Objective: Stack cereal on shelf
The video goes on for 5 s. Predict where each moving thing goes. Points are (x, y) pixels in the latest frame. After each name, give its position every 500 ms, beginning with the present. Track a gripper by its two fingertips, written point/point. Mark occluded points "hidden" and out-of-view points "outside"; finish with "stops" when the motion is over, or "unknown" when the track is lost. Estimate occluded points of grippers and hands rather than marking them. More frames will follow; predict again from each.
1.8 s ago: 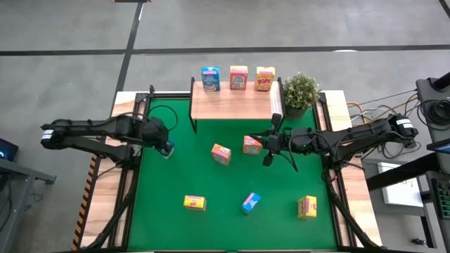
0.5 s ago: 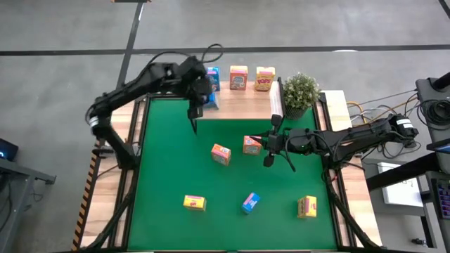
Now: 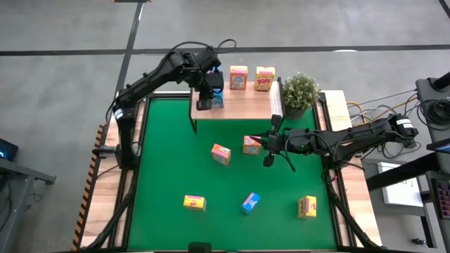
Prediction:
robot's left gripper: (213, 91)/(213, 96) (213, 88)/(213, 94) (214, 85)/(214, 95) (214, 84)/(214, 94) (213, 80)/(213, 92) (207, 80)/(207, 92) (205, 90)/(205, 102) (196, 109)/(198, 121) (189, 109)/(192, 120) (181, 105)/(185, 117) (181, 104)/(185, 116)
robot's right gripper: (250, 136)/(250, 136) (250, 136)/(250, 136) (250, 136)/(250, 136) (250, 136)/(250, 136) (250, 136)/(250, 136) (250, 136)/(250, 136) (249, 132)/(249, 131) (249, 120)/(249, 120) (235, 98)/(235, 98) (226, 86)/(227, 86) (225, 86)/(225, 86)

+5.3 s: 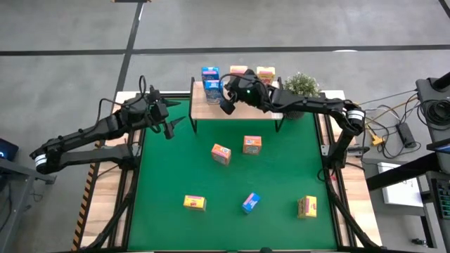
robot's left gripper: (181, 104)/(185, 116) (181, 104)/(185, 116) (181, 104)/(185, 116) (181, 104)/(185, 116) (181, 103)/(186, 115) (181, 103)/(186, 115) (181, 103)/(186, 115) (182, 103)/(186, 115) (182, 103)/(186, 115) (189, 102)/(193, 113) (199, 96)/(200, 97)
robot's right gripper: (225, 86)/(225, 86) (222, 87)/(222, 87) (221, 85)/(221, 85) (227, 93)/(227, 93) (216, 97)/(217, 97) (220, 98)/(220, 98) (225, 87)/(225, 86) (222, 84)/(222, 84) (220, 86)/(221, 86) (225, 98)/(225, 98) (235, 108)/(235, 108)

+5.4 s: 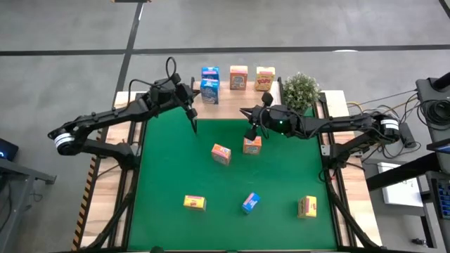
robot's left gripper: (200, 92)/(200, 92) (199, 91)/(199, 91) (200, 89)/(200, 89) (198, 85)/(198, 85) (201, 90)/(201, 90) (200, 93)/(200, 93) (204, 108)/(204, 108) (203, 110)/(203, 110) (203, 110)/(203, 110) (205, 106)/(205, 106) (208, 101)/(208, 101)
robot's right gripper: (240, 110)/(240, 109) (238, 109)/(238, 109) (237, 108)/(237, 108) (237, 107)/(237, 107) (237, 107)/(237, 107) (237, 107)/(237, 107) (232, 112)/(232, 112) (218, 102)/(219, 102) (219, 96)/(219, 96) (220, 100)/(220, 99) (221, 101)/(221, 101)

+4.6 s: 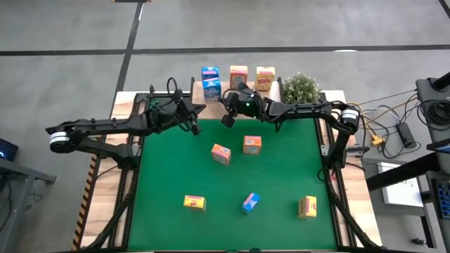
robot's left gripper: (205, 106)/(205, 106) (209, 100)/(209, 100) (207, 97)/(207, 97) (208, 98)/(208, 98) (208, 98)/(208, 98) (208, 98)/(208, 98) (208, 98)/(208, 98) (207, 98)/(207, 98) (206, 97)/(206, 97) (212, 107)/(212, 107) (214, 130)/(214, 130)
robot's right gripper: (220, 100)/(220, 100) (221, 101)/(221, 101) (221, 102)/(221, 102) (221, 101)/(221, 101) (220, 100)/(221, 100) (218, 99)/(218, 99) (219, 96)/(219, 96) (219, 102)/(219, 102) (216, 110)/(216, 110) (216, 119)/(216, 119) (216, 130)/(216, 129)

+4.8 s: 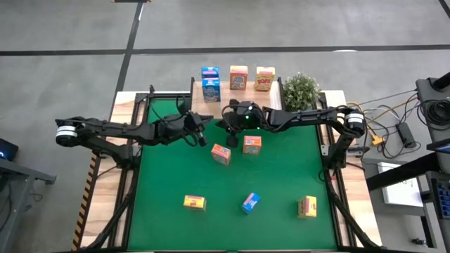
orange cereal box: (221, 155) (221, 155) (221, 155) (221, 155) (221, 155) (221, 155) (221, 155) (222, 154) (229, 138) (236, 112) (238, 98)
robot's left gripper: (213, 117)/(213, 117) (212, 142)/(212, 142) (207, 148)/(207, 148) (207, 152)/(207, 152) stops
robot's right gripper: (216, 125)/(216, 124) (217, 137)/(217, 137) (217, 150)/(217, 150) (229, 165)/(229, 165) (226, 160)/(226, 158) (221, 160)/(223, 148) (220, 158)/(222, 149) (221, 156)/(222, 149) (232, 141)/(233, 135) (236, 108)/(237, 102) (238, 99)/(239, 93)

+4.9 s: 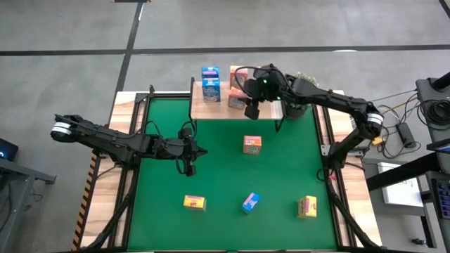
robot's right gripper: (238, 99)/(240, 93) (237, 100)/(238, 94) (237, 102)/(239, 93) (236, 95)/(239, 86) (231, 112)/(233, 106) (235, 116)/(235, 116) (239, 106)/(239, 105) (237, 103)/(237, 103) (236, 97)/(237, 97) (236, 97)/(236, 97) (233, 120)/(233, 120)

